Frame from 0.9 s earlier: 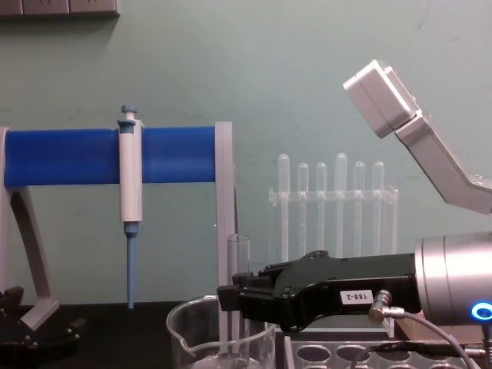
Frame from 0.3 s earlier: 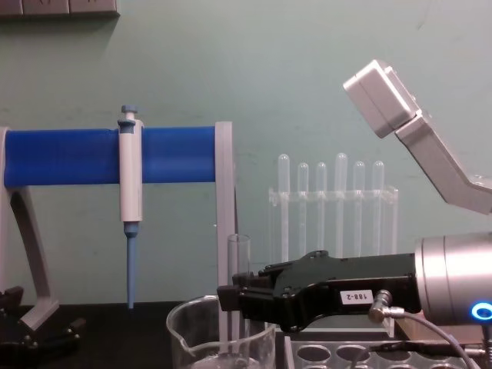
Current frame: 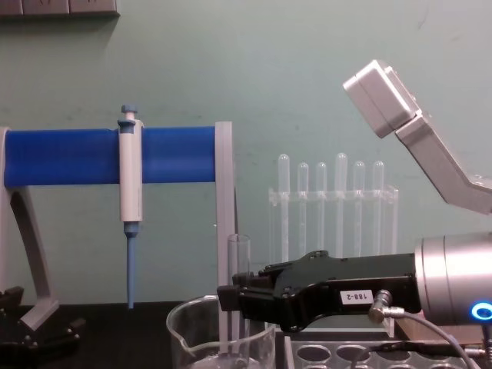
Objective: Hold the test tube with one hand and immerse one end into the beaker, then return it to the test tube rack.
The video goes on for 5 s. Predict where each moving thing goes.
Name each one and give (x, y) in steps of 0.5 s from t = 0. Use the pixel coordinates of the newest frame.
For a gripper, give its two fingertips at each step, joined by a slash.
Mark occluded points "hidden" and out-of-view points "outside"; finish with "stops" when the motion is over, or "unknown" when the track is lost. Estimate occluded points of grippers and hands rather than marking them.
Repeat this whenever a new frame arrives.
glass test tube: (240, 342) (240, 342) (240, 342) (243, 286) (259, 225) (304, 173) (385, 195) (395, 241) (386, 266) (379, 285) (375, 304)
robot's right gripper: (227, 298)/(237, 288) (227, 298)/(237, 288) (227, 298)/(237, 288) (234, 261)/(244, 252) (246, 170)/(255, 164) (305, 115)/(313, 111) (388, 153)/(393, 148) (393, 201)/(399, 194) (381, 222)/(387, 214) (371, 239)/(378, 230) (368, 264)/(374, 254)

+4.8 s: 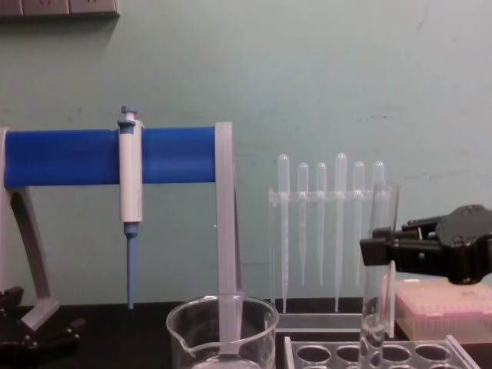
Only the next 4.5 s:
glass test tube: (376, 296) (373, 320) (372, 327) (372, 333) (379, 347) stops
robot's right gripper: (370, 254)/(376, 245) (364, 279)/(371, 269) (362, 291)/(369, 281) (362, 291)/(370, 279) (354, 296)/(375, 266) (384, 187)/(424, 172) (479, 199)/outside (490, 250)/outside (489, 247)/outside (489, 245)/outside

